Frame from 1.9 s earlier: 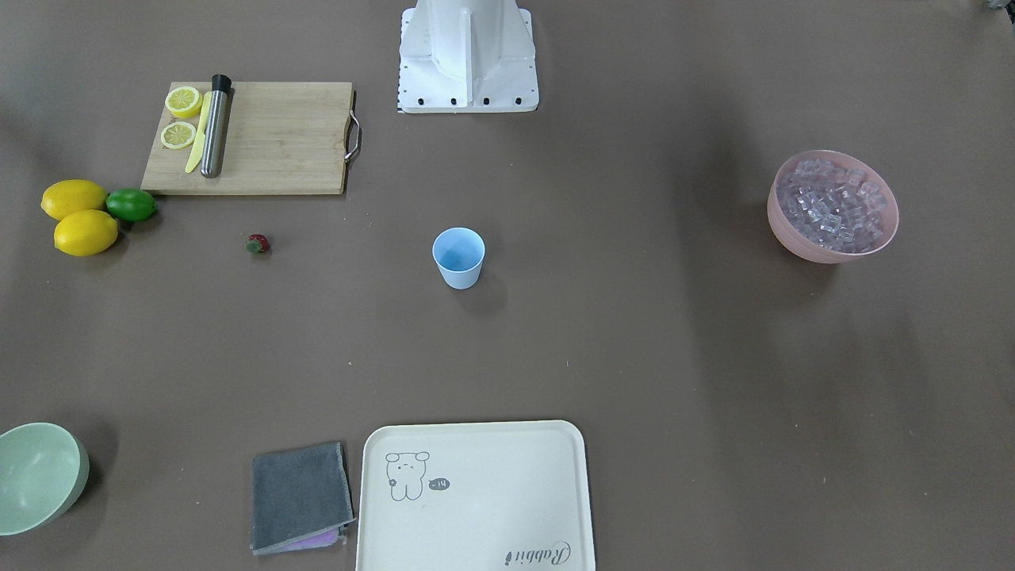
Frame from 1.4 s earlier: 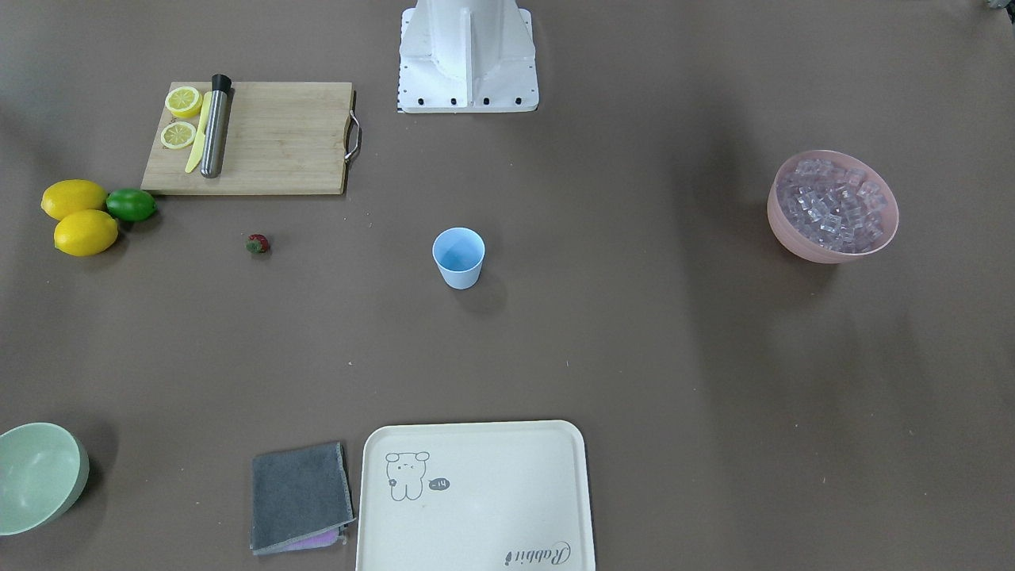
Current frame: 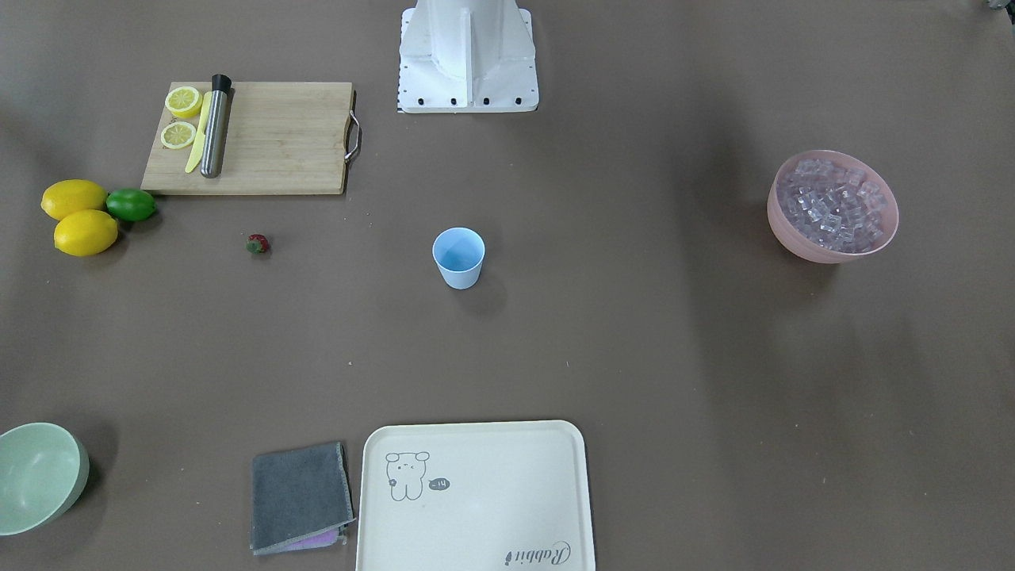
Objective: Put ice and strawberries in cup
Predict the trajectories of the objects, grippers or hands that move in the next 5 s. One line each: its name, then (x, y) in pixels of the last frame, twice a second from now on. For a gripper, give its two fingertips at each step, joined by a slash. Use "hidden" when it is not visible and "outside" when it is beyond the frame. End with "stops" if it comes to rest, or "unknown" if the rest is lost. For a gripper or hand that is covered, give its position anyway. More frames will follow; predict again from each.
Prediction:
robot's left gripper: outside outside outside outside outside outside/(983, 215) (972, 256)/(916, 236) (947, 220)/(890, 208) (903, 196)/(852, 183) (870, 213)/(821, 204) (861, 232)/(816, 224)
robot's right gripper: outside outside (38, 218)/outside (184, 229)/(122, 226) (194, 231)/(131, 230) (185, 232)/(121, 231) stops

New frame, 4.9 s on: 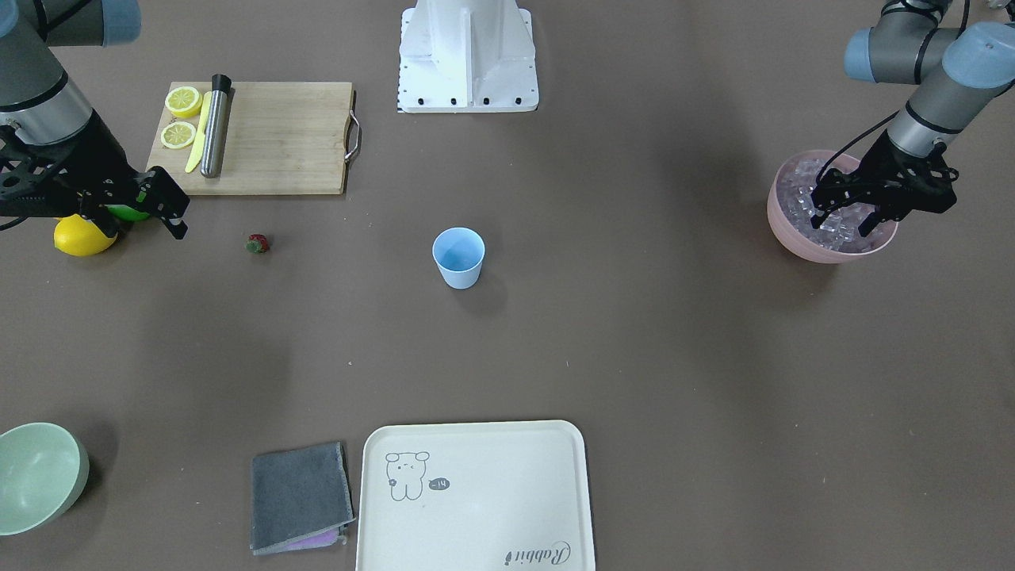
robot's left gripper: (861, 232)/(816, 224) (858, 229)/(815, 221) (852, 230)/(820, 224) (835, 227)/(831, 227) (837, 220)/(837, 220) (862, 226)/(835, 220) (866, 224)/(815, 211) (853, 220)/(802, 208) (847, 214)/(797, 202) (845, 211)/(798, 199) (835, 210)/(798, 200)

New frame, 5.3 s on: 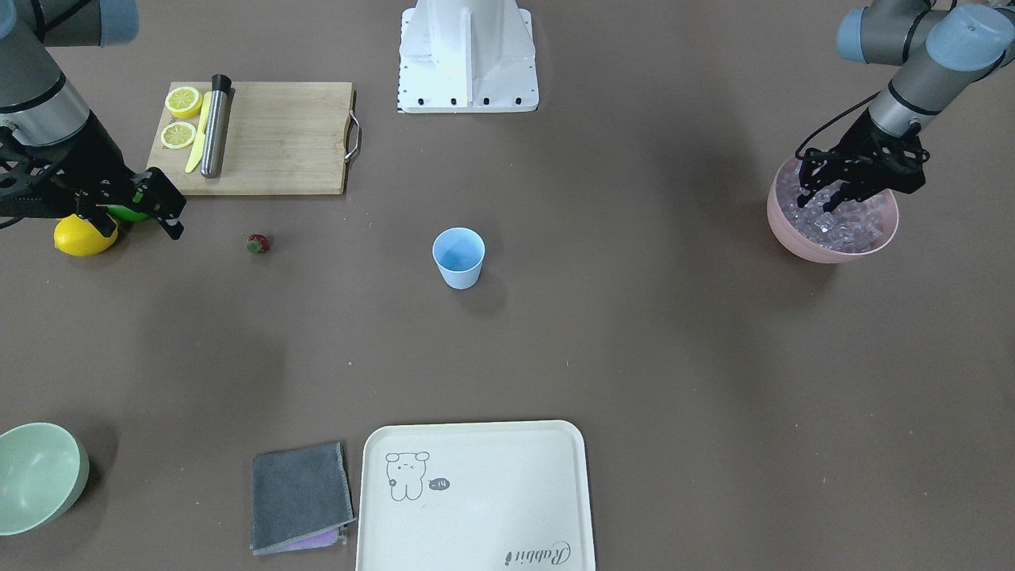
clear ice cube: (818, 201) (816, 201) (815, 200) (783, 204) (727, 211) (671, 219) (603, 220) (525, 217) (472, 218) (469, 229) (466, 240)
robot's left gripper: (826, 210)/(802, 203) (823, 210)/(801, 204) (818, 206)/(796, 199) (826, 209)/(804, 202) (827, 224)/(805, 214) (735, 235)/(713, 223) (591, 237)/(568, 226) (498, 227)/(475, 217) (481, 230)/(459, 220) (477, 248)/(454, 239) (477, 252)/(454, 243)

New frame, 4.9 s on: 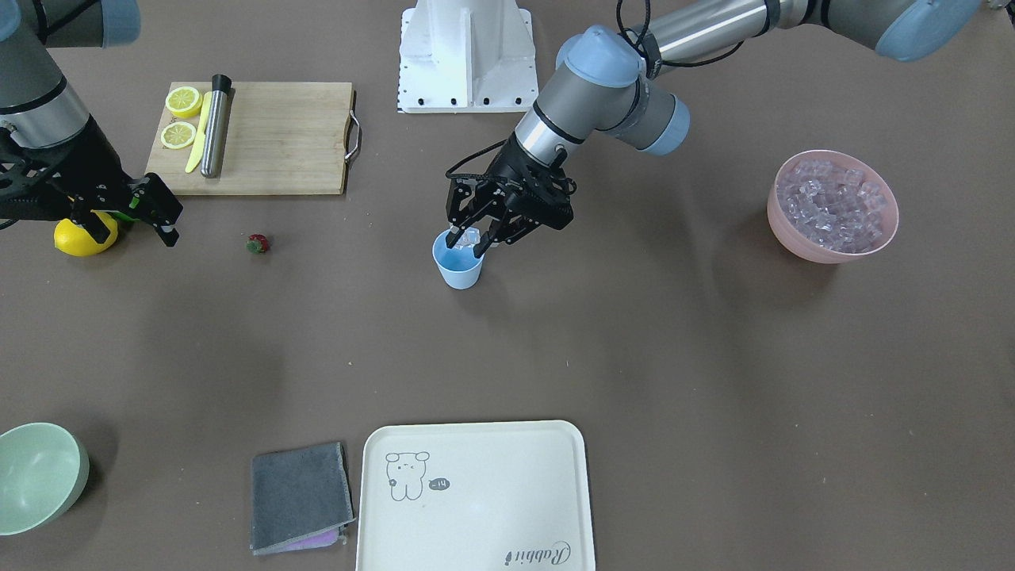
clear ice cube: (466, 238) (461, 252) (458, 262) stops
robot's left gripper: (477, 251)/(454, 243) (489, 253)/(448, 238) (499, 250)/(449, 231) (561, 218)/(505, 207) (681, 203)/(619, 196) (789, 214)/(725, 204) (845, 215)/(788, 203) (872, 207)/(818, 194) (874, 208)/(826, 196) (854, 206)/(813, 195) (838, 200)/(801, 191)

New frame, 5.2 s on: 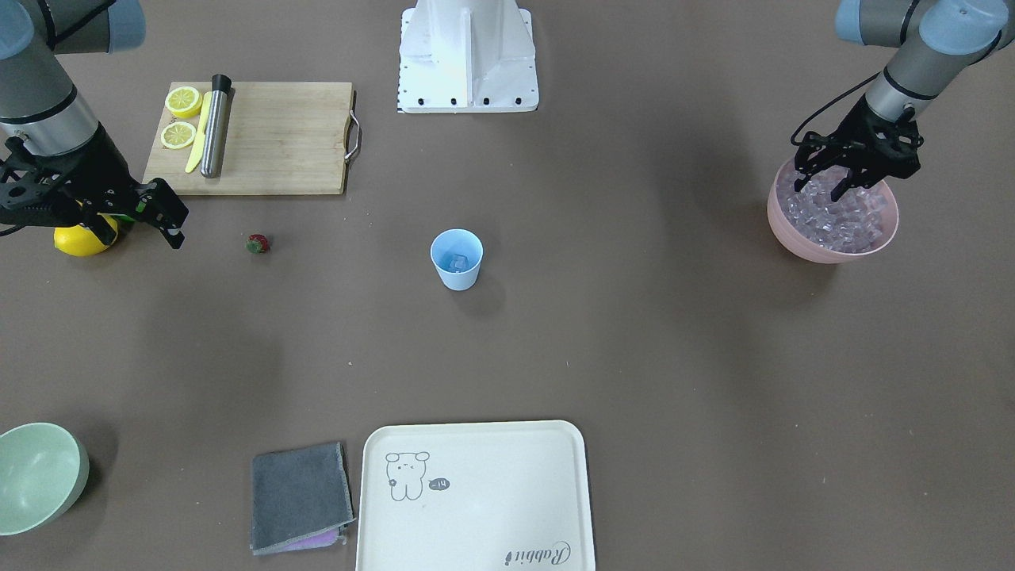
clear ice cube: (815, 189) (815, 189) (815, 189) (815, 189) (808, 196) (797, 206) (787, 216) (703, 223) (590, 228) (515, 228) (494, 232)
robot's left gripper: (835, 198)/(799, 188) (829, 196)/(798, 188) (825, 197)/(803, 190) (821, 196)/(805, 192) (817, 197)/(802, 192) (820, 206)/(804, 201) (802, 223)/(786, 216) (713, 230)/(698, 223) (602, 237)/(586, 231) (523, 238)/(507, 232) (487, 234)/(471, 228)

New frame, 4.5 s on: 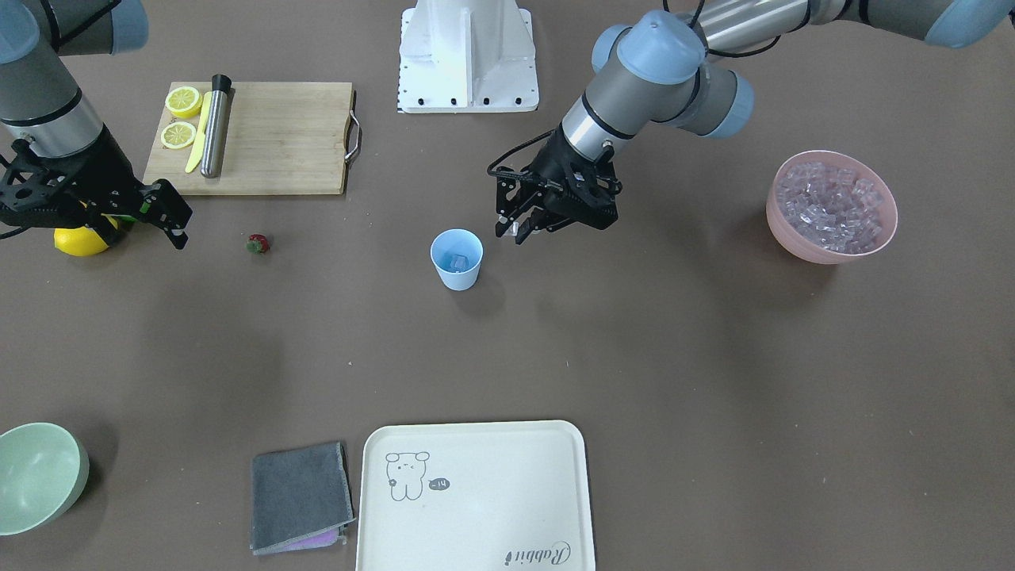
clear ice cube: (512, 228) (493, 232) (474, 236) (455, 239) (454, 240) (454, 241) (459, 247) (463, 253) stops
robot's left gripper: (521, 237)/(505, 232) (487, 234)/(471, 228) (477, 234)/(461, 229) (464, 243)/(448, 237) (473, 261)/(457, 256) (463, 249)/(447, 244) (468, 255)/(452, 250) (482, 258)/(446, 247) (519, 255)/(464, 241) (653, 240)/(591, 229) (896, 256)/(824, 238)
robot's right gripper: (180, 244)/(116, 241) (182, 244)/(119, 240) (191, 241)/(128, 239) (196, 242)/(133, 241) (199, 243)/(136, 241) (200, 244)/(137, 243) (200, 245)/(137, 244) (199, 245)/(137, 244) (198, 248)/(135, 246) (198, 255)/(135, 253) (196, 261)/(132, 258)

